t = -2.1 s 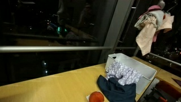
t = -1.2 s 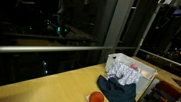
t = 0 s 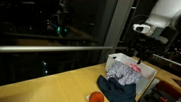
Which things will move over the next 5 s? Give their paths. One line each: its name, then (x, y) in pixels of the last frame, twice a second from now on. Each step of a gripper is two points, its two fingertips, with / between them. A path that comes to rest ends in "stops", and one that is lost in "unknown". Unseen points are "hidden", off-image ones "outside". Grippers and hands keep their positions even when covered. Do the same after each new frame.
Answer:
lavender patterned cloth: (123, 73) (123, 73) (123, 74) (123, 75) (124, 74) (128, 70) (137, 62) (147, 53) (143, 59) (138, 67) (137, 67)
gripper: (127, 55)/(138, 63) (121, 65)/(132, 73) (120, 71)/(130, 78) (120, 77)/(127, 82) (124, 76)/(125, 77) (132, 63)/(132, 63) (149, 42)/(149, 42) (160, 28)/(160, 29) (152, 31)/(154, 33) (147, 33)/(152, 38) (140, 45)/(148, 51)

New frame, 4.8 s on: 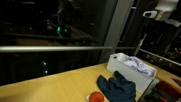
navy blue cloth: (118, 90) (118, 90) (118, 90) (118, 90) (117, 89) (115, 88) (112, 85) (115, 72) (130, 55) (140, 45) (144, 43)
gripper: (142, 39)/(148, 45) (138, 57)/(148, 67) (132, 74)/(142, 87) (126, 75)/(133, 86) (119, 80)/(124, 90) (114, 83)/(116, 89) (114, 78)/(115, 79) (120, 56)/(120, 57) (138, 35)/(138, 35) (158, 19)/(158, 19) (157, 21)/(157, 21)

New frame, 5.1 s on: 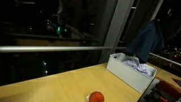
navy blue cloth: (145, 42) (137, 65) (136, 67) stops
red plush radish with green leaves: (97, 99) (97, 99) (97, 99) (97, 99) (97, 99) (97, 99) (97, 99) (98, 99) (100, 97) (104, 93) (112, 75)
gripper: (155, 23)/(155, 23) (150, 28)/(151, 31) (141, 38)/(147, 42) (133, 56)/(142, 65) (117, 63)/(125, 76) (99, 66)/(105, 78) (93, 82)/(99, 94) (95, 89)/(102, 101) (99, 92)/(102, 97) (102, 90)/(103, 91) (113, 69)/(114, 70)

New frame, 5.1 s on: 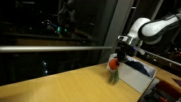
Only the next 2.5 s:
red plush radish with green leaves: (114, 70) (131, 54) (141, 51) (137, 58) (132, 65) (132, 65)
gripper: (116, 64)/(117, 65) (133, 48)/(133, 49) (145, 46)/(146, 46) (146, 48)/(147, 50) (148, 45)/(152, 49) (149, 46)/(152, 49)

